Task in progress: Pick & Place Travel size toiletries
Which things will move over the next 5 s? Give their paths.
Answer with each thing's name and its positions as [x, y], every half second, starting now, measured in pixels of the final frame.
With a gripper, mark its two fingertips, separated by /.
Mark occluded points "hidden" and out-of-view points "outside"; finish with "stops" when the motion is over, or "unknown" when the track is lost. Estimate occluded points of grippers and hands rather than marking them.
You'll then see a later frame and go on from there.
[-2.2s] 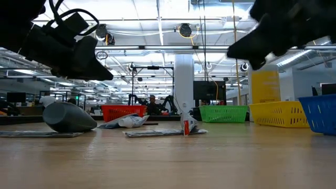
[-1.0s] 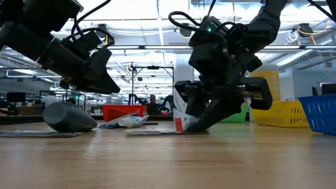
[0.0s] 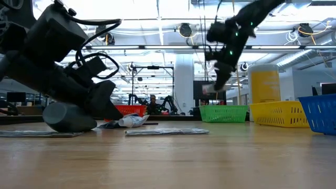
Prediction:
blue-gray tube: [119, 122] [119, 122] [119, 122] [119, 122] [119, 122] [119, 122] [119, 122] [119, 122] [119, 121] [123, 93] [127, 91]
robot's left gripper: [117, 117]/[124, 117] [117, 117]/[124, 117] [121, 116]/[127, 115] [122, 63]/[127, 59] [119, 42]/[125, 40] [112, 74]/[117, 72] [107, 118]/[118, 111] [118, 122]/[131, 118] [120, 123]/[129, 122] [124, 87]/[128, 87] [127, 94]/[126, 96]
robot's right gripper: [219, 88]/[219, 88] [226, 111]/[226, 111] [224, 106]/[224, 104] [210, 73]/[210, 74] [195, 67]/[196, 69] [182, 97]/[184, 96] [183, 103]/[185, 102] stops

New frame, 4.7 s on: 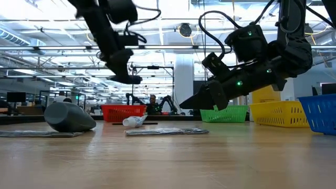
blue-gray tube: [125, 79] [128, 99] hidden hidden hidden hidden hidden hidden hidden hidden hidden
robot's left gripper: [126, 81]/[128, 82] [131, 100]/[130, 102] [131, 109]/[130, 112] [129, 98]/[129, 104] [130, 63]/[135, 64] [133, 60]/[140, 57] [88, 83]/[97, 71] [57, 97]/[75, 78] [50, 114]/[72, 98] [44, 132]/[69, 119] [61, 130]/[84, 120]
robot's right gripper: [183, 105]/[185, 103] [183, 104]/[185, 103] [183, 104]/[185, 103] [183, 104]/[185, 103] [183, 103]/[185, 102] [180, 56]/[181, 60] [189, 53]/[186, 61] stops

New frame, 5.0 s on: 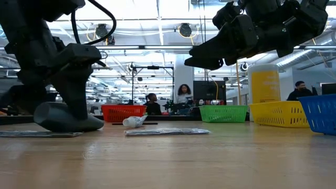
dark gray bottle: [68, 119] [73, 118] [105, 105] [151, 78] [161, 69] [161, 72] [160, 77] [193, 117] [194, 118] [195, 118] [198, 118]
robot's left gripper: [61, 130]/[84, 120] [66, 130]/[78, 124] [102, 117]/[110, 110] [160, 79]/[164, 64] [164, 74]/[167, 60] [163, 77]/[166, 63] [162, 78]/[166, 65] [164, 77]/[168, 57] [148, 97]/[156, 85] [138, 107]/[147, 94] [143, 101]/[153, 85]
robot's right gripper: [189, 53]/[186, 62] [189, 53]/[186, 62] [194, 71]/[188, 71] [174, 79]/[172, 73] [170, 77]/[168, 69] [167, 72]/[166, 67] [168, 70]/[167, 69] [172, 79]/[172, 79] [184, 83]/[180, 84] [201, 90]/[176, 87] [199, 125]/[174, 116]

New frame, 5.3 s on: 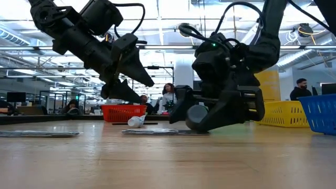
dark gray bottle: [200, 118] [207, 117] [226, 107] [270, 86] [285, 98] hidden hidden hidden hidden hidden hidden
flat silvery packet: [165, 132] [175, 129] [186, 128] stops
robot's left gripper: [143, 101]/[153, 85] [143, 101]/[153, 85] [142, 98]/[152, 86] [135, 88]/[150, 83] [133, 89]/[148, 84] [133, 89]/[149, 84] [134, 90]/[149, 84] [137, 84]/[150, 78] [115, 93]/[124, 88] [112, 110]/[129, 104] [142, 125]/[157, 122]
robot's right gripper: [200, 131]/[176, 124] [203, 125]/[186, 122] [206, 106]/[199, 104] [249, 87]/[253, 86] [267, 103]/[276, 101] [263, 104]/[273, 101] [229, 67]/[237, 70] [209, 47]/[206, 55] [189, 84]/[186, 89] [177, 90]/[176, 94] [181, 94]/[179, 98]

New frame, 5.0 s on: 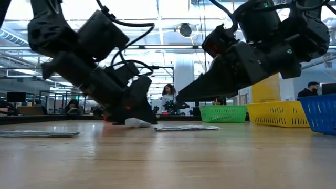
white tube with white cap: [138, 122] [147, 121] [163, 114] [179, 107] [195, 100] [206, 94] [216, 87] hidden hidden hidden hidden
robot's left gripper: [142, 125]/[157, 122] [152, 125]/[156, 125] [183, 103]/[185, 100] [193, 91]/[195, 86] [192, 83]/[193, 73] [159, 96]/[167, 94] [151, 95]/[162, 87] stops
robot's right gripper: [181, 94]/[179, 98] [202, 93]/[202, 95] [197, 92]/[190, 82] [195, 88]/[192, 84] [206, 99]/[205, 99] [215, 80]/[215, 80] [221, 66]/[222, 66] [226, 97]/[226, 97] [224, 102]/[224, 102] [220, 96]/[222, 95] [216, 76]/[218, 76]

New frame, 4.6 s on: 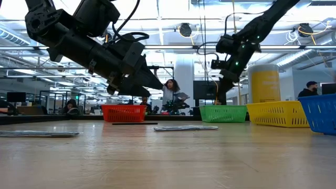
robot's left gripper: [152, 94]/[163, 86] [152, 94]/[163, 86] [152, 94]/[163, 86] [152, 94]/[163, 86] [152, 93]/[163, 85] [156, 96]/[164, 84] [164, 93]/[165, 91] [181, 121]/[181, 121] [174, 131]/[175, 130] stops
robot's right gripper: [219, 92]/[221, 91] [215, 72]/[216, 72] [207, 68]/[206, 69] [199, 62]/[197, 62] [208, 55]/[200, 59] [200, 83]/[192, 85] [194, 99]/[187, 97] [210, 122]/[202, 112] [201, 129]/[193, 116] [194, 121]/[187, 107] [197, 111]/[191, 101]

